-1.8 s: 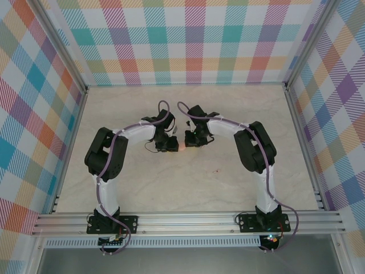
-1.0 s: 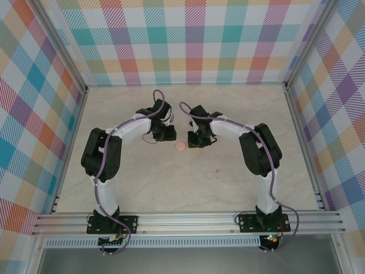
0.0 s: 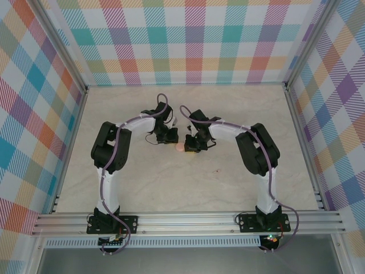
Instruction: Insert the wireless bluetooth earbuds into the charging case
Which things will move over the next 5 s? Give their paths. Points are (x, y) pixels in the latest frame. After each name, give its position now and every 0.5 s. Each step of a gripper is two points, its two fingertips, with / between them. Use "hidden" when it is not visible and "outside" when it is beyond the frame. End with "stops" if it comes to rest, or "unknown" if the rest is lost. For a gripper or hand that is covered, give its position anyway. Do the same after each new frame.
pink round charging case: (180, 147) (180, 149) (180, 150) (180, 150) (180, 150) (180, 150) (180, 149) (179, 148) (180, 148) (180, 145) (180, 138)
robot's left gripper: (175, 143)/(176, 143) (173, 150)/(174, 150) (165, 146)/(170, 145) (170, 143)/(176, 142) (171, 149)/(177, 147) (173, 152)/(179, 149) (176, 151)/(180, 148) (177, 150)/(181, 146) (177, 149)/(181, 146) (178, 148)/(180, 146) (178, 137)/(180, 136)
robot's right gripper: (186, 152)/(188, 152) (186, 150)/(188, 151) (189, 149)/(192, 149) (182, 146)/(187, 147) (182, 149)/(186, 150) (182, 149)/(185, 150) (182, 148)/(185, 149) (182, 148)/(185, 149) (182, 147)/(185, 148) (185, 148)/(189, 149) (193, 136)/(198, 139)

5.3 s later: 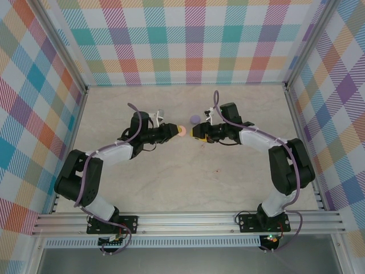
pink round charging case: (181, 131) (185, 132) (186, 130) (186, 128) (186, 127) (188, 125) (189, 124) (190, 124) (192, 124) stops
robot's left gripper: (179, 132)/(181, 131) (183, 133)/(185, 132) (183, 133)/(185, 131) (184, 131)/(186, 130) (185, 128)/(187, 126) (187, 124)/(189, 123) (188, 125)/(190, 124) (189, 125)/(191, 124) (192, 125)/(193, 124) (192, 128)/(194, 129) (192, 129)/(194, 130)
robot's right gripper: (190, 135)/(195, 137) (187, 132)/(191, 134) (187, 132)/(190, 134) (186, 131)/(188, 133) (187, 127)/(188, 129) (189, 123)/(190, 123) (191, 124)/(192, 124) (191, 124)/(192, 124) (193, 124)/(194, 124) (194, 127)/(196, 127) (195, 128)/(196, 128)

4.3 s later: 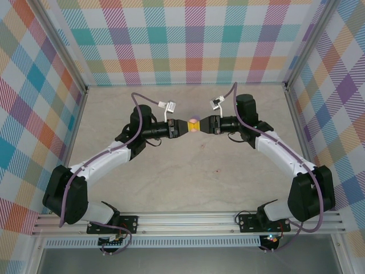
pink round charging case: (193, 125) (193, 126) (193, 126) (192, 127) (192, 127) (192, 129) (193, 132) stops
robot's left gripper: (192, 127)/(194, 127) (192, 129)/(194, 129) (192, 131)/(195, 132) (193, 130)/(195, 130) (194, 132)/(195, 133) (192, 129)/(193, 132) (194, 133)/(195, 136) (194, 135)/(195, 139) (195, 138)/(196, 142) stops
robot's right gripper: (194, 126)/(196, 126) (194, 128)/(196, 127) (195, 129)/(196, 128) (195, 127)/(196, 126) (196, 126)/(199, 124) (200, 132)/(204, 128) (198, 135)/(203, 131) (197, 133)/(204, 128) (198, 130)/(206, 126) (212, 122)/(225, 120) (210, 144)/(219, 144)

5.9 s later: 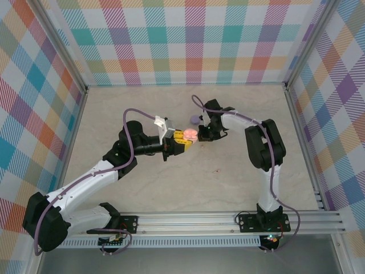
robot's right gripper: (200, 141)/(201, 141) (202, 142)/(203, 142) (205, 147)/(207, 147) (201, 151)/(203, 151) (197, 149)/(202, 148) (193, 151)/(200, 149) (195, 152)/(200, 150) (197, 151)/(200, 150) (204, 146)/(207, 146) stops

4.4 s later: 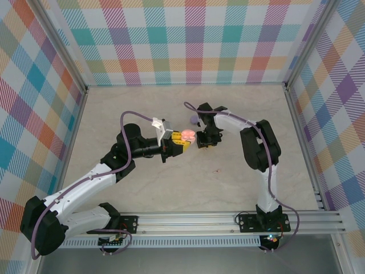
pink round charging case: (188, 136) (188, 136) (188, 137) (187, 137) (184, 133) (185, 129) (187, 126) (189, 124) (189, 122) stops
pink wireless earbud: hidden hidden hidden hidden hidden hidden (199, 117) (193, 120) stops
robot's left gripper: (188, 139)/(189, 143) (188, 139)/(189, 143) (188, 140)/(189, 143) (187, 140)/(189, 143) (185, 136)/(187, 139) (183, 131)/(185, 134) (187, 130)/(189, 133) (191, 126)/(193, 130) stops
robot's right gripper: (202, 147)/(208, 146) (202, 148)/(208, 146) (204, 147)/(207, 146) (205, 146)/(207, 146) (204, 129)/(206, 129) (203, 119)/(205, 119) (199, 117)/(200, 115) (194, 120)/(195, 118) stops

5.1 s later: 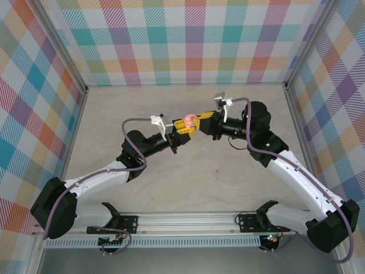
pink round charging case: (190, 121) (190, 121) (189, 122) (188, 123) (185, 128) stops
pink wireless earbud: (192, 120) (192, 122) (191, 124) (191, 125) (188, 129) stops
robot's left gripper: (192, 124)/(194, 128) (192, 124)/(194, 127) (192, 124)/(194, 128) (188, 127)/(190, 130) (184, 131)/(186, 135) stops
robot's right gripper: (194, 120)/(195, 118) (194, 120)/(196, 118) (193, 122)/(198, 117) (208, 122)/(217, 119) (213, 146)/(223, 147) (212, 167)/(221, 169) (210, 172)/(218, 174) (211, 170)/(219, 172) (209, 168)/(217, 168) stops

